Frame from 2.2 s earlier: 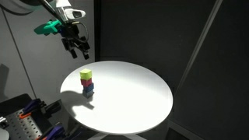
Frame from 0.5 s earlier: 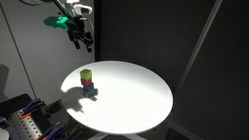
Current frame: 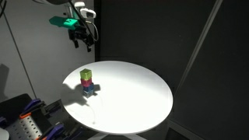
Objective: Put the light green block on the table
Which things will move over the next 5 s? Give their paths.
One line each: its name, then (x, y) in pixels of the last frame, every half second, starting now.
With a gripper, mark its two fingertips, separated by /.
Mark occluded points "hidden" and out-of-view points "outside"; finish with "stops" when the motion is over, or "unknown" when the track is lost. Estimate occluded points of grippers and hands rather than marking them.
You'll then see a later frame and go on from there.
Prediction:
gripper: (89, 52)/(77, 48) (90, 53)/(78, 50) (90, 55)/(78, 52) (91, 60)/(81, 58) (91, 63)/(81, 60) (89, 67)/(80, 64) (91, 71)/(82, 67) (91, 72)/(82, 68) (91, 73)/(82, 70) (90, 75)/(81, 71) (89, 75)/(84, 73)

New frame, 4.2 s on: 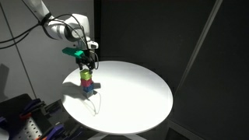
light green block: (86, 74) (86, 74) (87, 73) (87, 72) (86, 67) (88, 65) (92, 66) (95, 69) (98, 75) (97, 82) (101, 87)
gripper: (91, 74)/(82, 70) (90, 75)/(82, 72) (89, 75)/(84, 73) (89, 72)/(84, 71) (88, 68)/(83, 66) (90, 65)/(85, 63) (95, 66)/(89, 64) (98, 70)/(93, 67) (101, 76)/(96, 73) (100, 84)/(95, 80) (102, 88)/(98, 85)

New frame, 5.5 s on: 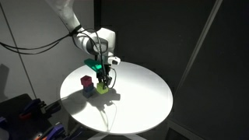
light green block: (102, 88) (102, 88) (104, 89) (107, 91) (109, 95) (110, 98) (110, 100) (110, 102) stops
gripper: (104, 89)/(100, 85) (104, 89)/(100, 85) (105, 89)/(101, 86) (109, 92)/(106, 88) (112, 97)/(109, 93) (113, 98)/(108, 95) (113, 102)/(108, 98) (115, 104)/(107, 99) (117, 103)/(107, 97) (117, 99)/(108, 93) (115, 96)/(105, 90)

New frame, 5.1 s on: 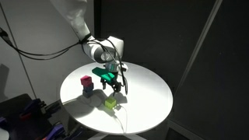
gripper: (114, 96)/(105, 89) (111, 92)/(101, 86) (108, 90)/(97, 84) (108, 84)/(98, 78) (106, 76)/(95, 71) (101, 71)/(90, 66) (97, 69)/(86, 64) (93, 66)/(84, 61) (93, 63)/(83, 57) (92, 59)/(82, 54) (92, 60)/(82, 54)

